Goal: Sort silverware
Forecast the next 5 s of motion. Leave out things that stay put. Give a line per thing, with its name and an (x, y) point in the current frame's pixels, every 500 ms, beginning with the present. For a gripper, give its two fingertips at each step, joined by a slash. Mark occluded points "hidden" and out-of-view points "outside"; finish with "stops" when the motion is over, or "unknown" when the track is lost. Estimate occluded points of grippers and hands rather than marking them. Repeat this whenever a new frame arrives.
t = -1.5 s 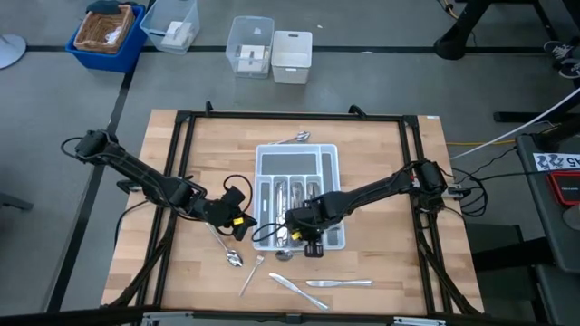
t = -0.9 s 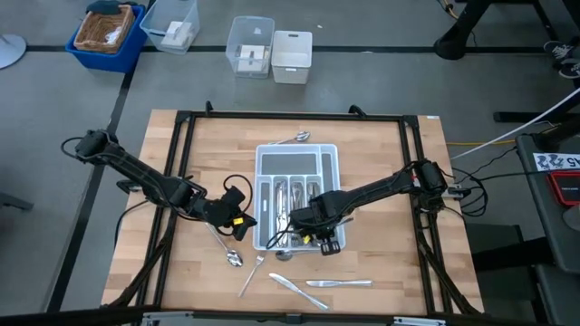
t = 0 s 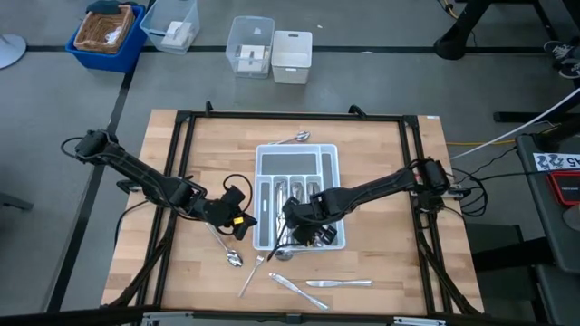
robot's left gripper: (256, 221)/(257, 223) (256, 220)/(257, 222) (256, 220)/(258, 222) (256, 220)/(258, 222) (256, 220)/(258, 222) (256, 221)/(258, 223) (249, 259)/(250, 261) (254, 286)/(255, 288) (253, 268)/(255, 269) (258, 268)/(261, 271) (256, 267)/(261, 273)
robot's right gripper: (302, 229)/(301, 228) (301, 225)/(301, 224) (303, 224)/(303, 224) (301, 217)/(300, 217) (302, 217)/(297, 213) (308, 214)/(303, 209) (316, 209)/(315, 201) (338, 197)/(337, 189) (345, 192)/(344, 184) stops

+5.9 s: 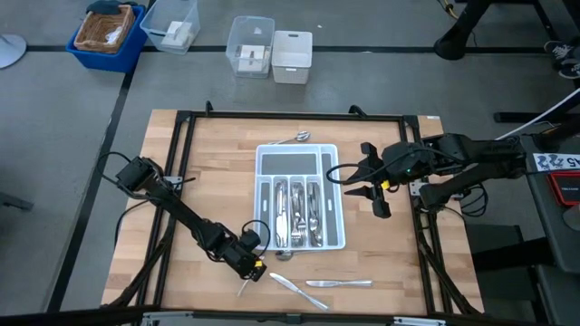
silver fork: (252, 273) (259, 276) (272, 279) (294, 262) (302, 225) (299, 214) (297, 216) (295, 219) stops
robot's left gripper: (259, 260)/(259, 260) (265, 268)/(265, 268) (275, 276)/(275, 276) (301, 253)/(301, 253) (310, 208)/(310, 208) (302, 196)/(302, 196) (297, 210)/(297, 210) (296, 218)/(296, 218) (295, 219)/(295, 219) (296, 219)/(293, 221) (299, 195)/(297, 200)
robot's right gripper: (345, 193)/(344, 185) (347, 193)/(346, 185) (352, 194)/(350, 186) (352, 194)/(351, 186) (357, 195)/(356, 186) (353, 193)/(352, 185) (340, 186)/(340, 179) (339, 180)/(340, 172) stops

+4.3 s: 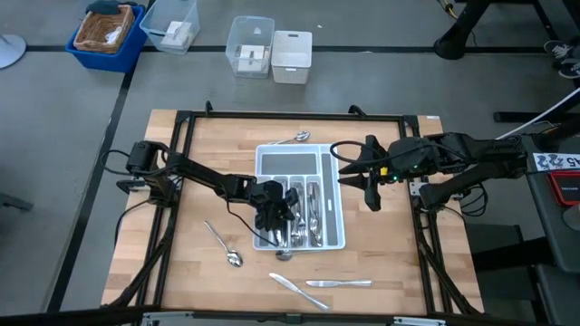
silver spoon: (291, 139) (291, 139) (291, 139) (291, 139) (291, 139) (291, 139) (289, 139) (286, 139) (285, 135) (293, 119) (316, 148)
robot's left gripper: (295, 219)/(295, 219) (297, 217)/(293, 221) (293, 140)/(294, 145) (292, 123)/(294, 126) (294, 128)/(295, 132) (293, 138)/(294, 142) (292, 140)/(293, 143) (279, 140)/(279, 141) (282, 138)/(282, 138) (290, 121)/(290, 121) (316, 148)/(316, 148)
robot's right gripper: (339, 180)/(340, 173) (339, 180)/(340, 173) (341, 158)/(344, 150) (339, 118)/(342, 111) (327, 107)/(331, 102) (323, 109)/(326, 104) (323, 109)/(326, 104) (323, 110)/(326, 106) (323, 111)/(327, 106) (325, 113)/(328, 108) (343, 111)/(346, 105)

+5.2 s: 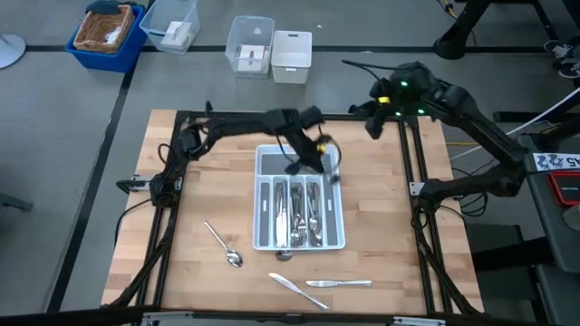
silver spoon: (326, 165) (316, 216) (330, 218) (331, 219) (331, 219) (331, 219) (331, 219) (331, 219) (331, 219) (332, 217) (326, 216)
robot's left gripper: (323, 173)/(322, 173) (319, 217)/(319, 217) (329, 213)/(326, 214) (330, 212)/(327, 213) (297, 205)/(296, 206) (239, 232)/(239, 233) (219, 232)/(219, 232) (214, 224)/(214, 224) (220, 228)/(220, 229) stops
robot's right gripper: (356, 114)/(360, 109) (377, 127)/(379, 122) (375, 132)/(377, 127) (375, 132)/(377, 127) (367, 145)/(368, 141) (343, 172)/(346, 168) (329, 201)/(334, 197) (328, 212)/(334, 209) (329, 216)/(334, 213) stops

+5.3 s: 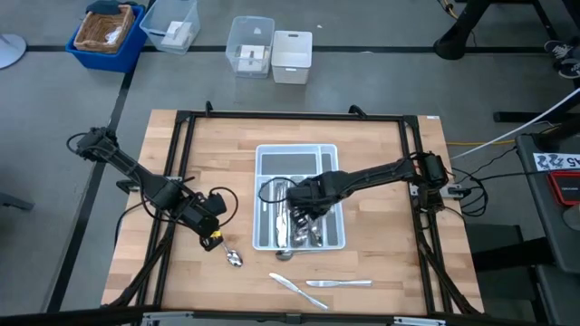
robot's left gripper: (220, 228)/(220, 228) (220, 228)/(220, 228) (221, 227)/(221, 227) (221, 227)/(221, 227) (222, 225)/(222, 225) (224, 221)/(225, 221) stops
robot's right gripper: (312, 212)/(312, 212) (312, 216)/(312, 215) (320, 224)/(320, 224) (339, 220)/(339, 220) (353, 194)/(353, 193) (344, 205)/(344, 205) (334, 215)/(334, 210) (332, 220)/(330, 210) (331, 222)/(329, 213) stops

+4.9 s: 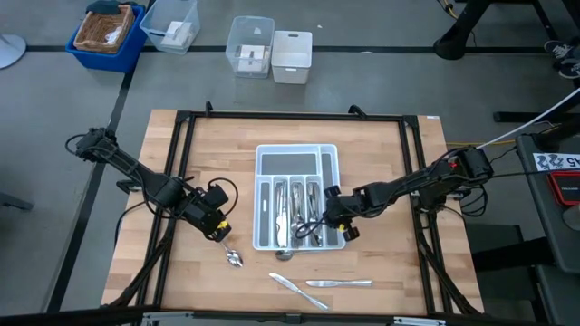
robot's left gripper: (226, 218)/(226, 218) (226, 218)/(226, 218) (226, 218)/(226, 218) (226, 218)/(226, 218) (226, 218)/(226, 218) (226, 218)/(226, 218) (226, 218)/(226, 218) (226, 218)/(226, 218) (241, 198)/(241, 198) (259, 195)/(259, 195) (251, 189)/(251, 189)
robot's right gripper: (329, 220)/(327, 217) (325, 210)/(323, 208) (325, 203)/(321, 202) (322, 207)/(317, 206) (317, 207)/(313, 206) stops

